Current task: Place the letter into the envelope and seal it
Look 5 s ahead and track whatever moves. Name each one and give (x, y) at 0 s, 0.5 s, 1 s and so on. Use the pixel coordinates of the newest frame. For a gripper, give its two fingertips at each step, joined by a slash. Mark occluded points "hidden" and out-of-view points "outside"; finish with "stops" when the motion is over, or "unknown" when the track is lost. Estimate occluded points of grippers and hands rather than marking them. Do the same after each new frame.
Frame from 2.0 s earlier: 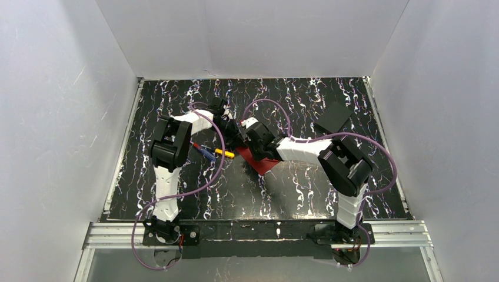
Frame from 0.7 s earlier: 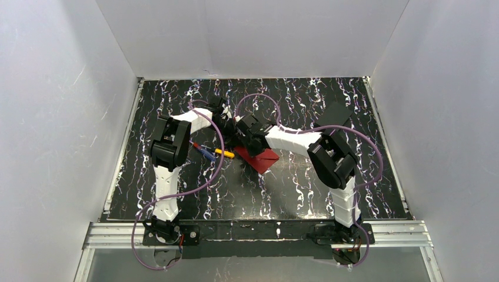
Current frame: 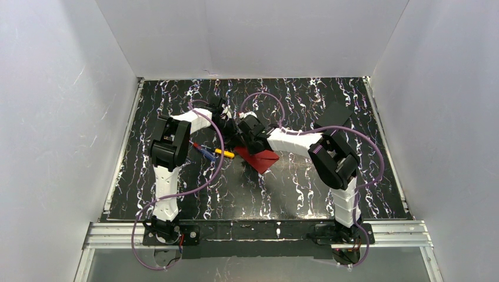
red envelope: (257, 155) (257, 145) (250, 136) (246, 138) stops
green and white glue stick: hidden hidden hidden (316, 147) (316, 147) (316, 147) (316, 148) (315, 149) (295, 133) (263, 121) (245, 119)
robot's left gripper: (245, 146)/(245, 146) (244, 146)/(244, 146) (244, 147)/(244, 147) (237, 148)/(239, 147) (217, 140)/(229, 136) (217, 148)/(230, 143) (217, 149)/(230, 144) (217, 149)/(230, 144) (222, 143)/(238, 135) (242, 124)/(250, 122) (246, 118)/(249, 118)
robot's right gripper: (252, 151)/(252, 151) (254, 144)/(254, 144) (247, 137)/(247, 137) (264, 128)/(268, 128) (306, 143)/(317, 138) (308, 153)/(323, 145) (310, 153)/(322, 148) (313, 155)/(317, 153) (297, 143)/(299, 142) (252, 126)/(253, 126) (241, 125)/(242, 125)

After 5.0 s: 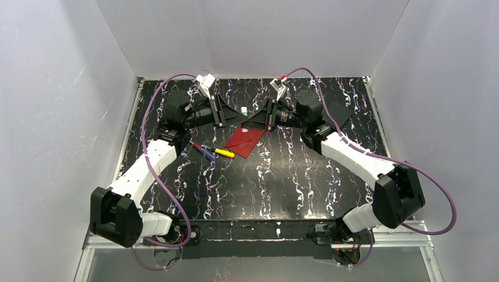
green and white glue stick: (245, 119) (243, 120) (242, 120) (243, 105) (243, 99) (240, 98) (240, 98) (237, 100) (234, 109) (233, 101) (235, 93)
robot's left gripper: (246, 118)/(249, 118) (247, 116)/(248, 115) (247, 116)/(248, 115) (249, 98)/(250, 98) (249, 92)/(249, 92) (249, 97)/(249, 96) (248, 98)/(249, 97) (248, 97)/(248, 96) (238, 111)/(241, 109) (238, 102)/(240, 100) (242, 94)/(243, 91)
robot's right gripper: (242, 125)/(242, 125) (241, 126)/(242, 126) (238, 125)/(239, 125) (246, 119)/(247, 119) (241, 108)/(240, 108) (237, 106)/(237, 106) (239, 108)/(239, 108) (239, 107)/(239, 107) (235, 117)/(238, 116) (247, 109)/(255, 112) (242, 97)/(241, 101)

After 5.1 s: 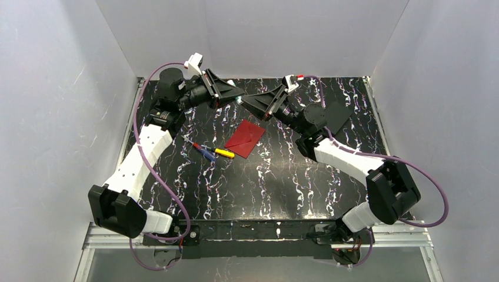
green and white glue stick: (235, 93) (232, 89) (227, 103) (229, 110) (231, 103) (231, 98) (230, 95) (231, 96) (228, 97) (229, 109) (231, 106)
robot's left gripper: (242, 93)/(243, 91) (240, 89)/(241, 87) (230, 117)/(233, 114) (236, 106)/(238, 104) (238, 104)/(239, 106) (239, 98)/(239, 99) (239, 94)/(239, 95) (240, 95)/(240, 97) (234, 98)/(235, 97) (234, 110)/(236, 108) (238, 106)/(240, 104)
robot's right gripper: (242, 98)/(240, 101) (236, 96)/(236, 98) (229, 121)/(231, 120) (242, 116)/(253, 115) (241, 117)/(241, 112) (236, 118)/(235, 114) (236, 110)/(233, 106) (233, 107)/(232, 106) (232, 107)/(232, 107) (246, 125)/(246, 125) (227, 119)/(239, 115)

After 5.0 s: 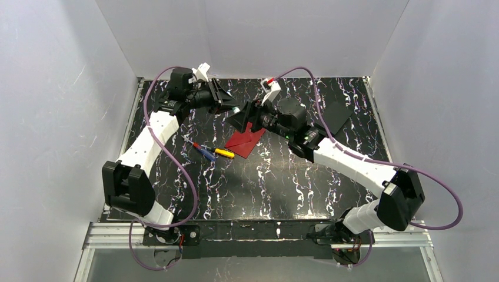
green and white glue stick: (232, 106) (234, 100) (232, 101) (227, 112) (225, 120) (228, 123) (228, 127) (229, 127) (230, 120) (231, 118) (229, 127)
robot's left gripper: (238, 105)/(240, 103) (241, 101)/(242, 99) (241, 101)/(242, 99) (230, 118)/(232, 115) (231, 119)/(233, 118) (236, 125)/(236, 128) (236, 129)/(236, 132) (236, 129)/(236, 131) (235, 121)/(238, 124) (237, 121)/(238, 122) (237, 125)/(238, 126)
robot's right gripper: (226, 118)/(238, 115) (232, 110)/(238, 113) (235, 107)/(236, 107) (229, 120)/(231, 119) (232, 120)/(243, 115) (233, 111)/(238, 108) (226, 117)/(228, 115) (223, 116)/(224, 116) (230, 107)/(230, 107) (232, 103)/(236, 104) (230, 108)/(236, 109)

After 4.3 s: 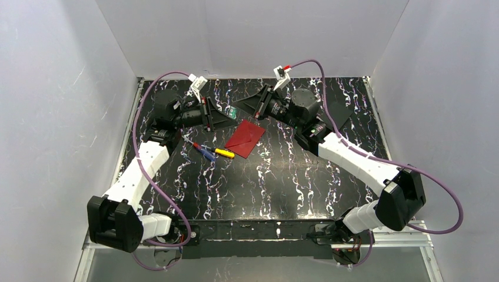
green and white glue stick: (232, 115) (230, 124) (228, 133) (227, 140) (227, 140) (228, 140) (231, 139) (238, 138) (242, 137) (241, 137) (241, 142)
small white glue cap: hidden hidden (315, 143) (315, 143) (315, 143) (315, 143) (301, 137) (272, 130) (250, 126) (247, 127) (246, 135)
robot's left gripper: (236, 121)/(237, 122) (237, 123)/(238, 124) (234, 133)/(235, 134) (229, 147)/(231, 148) (230, 147)/(231, 148) (231, 146)/(232, 147) (232, 146)/(233, 147) (242, 148)/(242, 150) (245, 142)/(246, 144) (245, 141)/(246, 143) (243, 150)/(243, 152)
robot's right gripper: (233, 103)/(234, 103) (230, 106)/(237, 107) (243, 107)/(252, 109) (311, 139)/(327, 144) (311, 145)/(321, 147) (312, 142)/(318, 143) (305, 140)/(308, 141) (259, 124)/(261, 124) (250, 124)/(252, 125) (248, 124)/(249, 124) (248, 135)/(249, 135)

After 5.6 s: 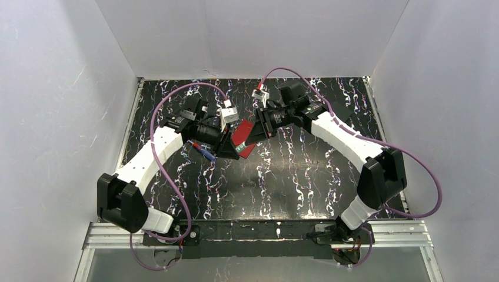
green and white glue stick: (239, 149) (238, 151) (238, 148) (239, 145) (239, 145) (238, 146) (237, 146) (232, 148) (230, 146) (234, 139) (243, 153)
small white glue cap: (245, 144) (243, 146) (242, 142) (245, 138) (244, 139) (242, 140) (241, 141) hidden hidden (237, 130) (245, 147)
robot's left gripper: (239, 155)/(240, 157) (238, 155)/(239, 158) (240, 153)/(242, 155) (244, 144)/(245, 146) (241, 149)/(241, 152) (240, 150)/(241, 153) (239, 150)/(240, 153) (233, 150)/(234, 153) (229, 150)/(231, 152) (236, 141)/(238, 143) (242, 160)/(244, 161)
robot's right gripper: (245, 144)/(246, 143) (243, 148)/(244, 148) (238, 141)/(239, 141) (244, 135)/(252, 138) (244, 133)/(252, 135) (241, 139)/(247, 141) (241, 139)/(244, 140) (237, 144)/(238, 144) (231, 142)/(232, 142) (241, 123)/(251, 126) (266, 120)/(277, 124)

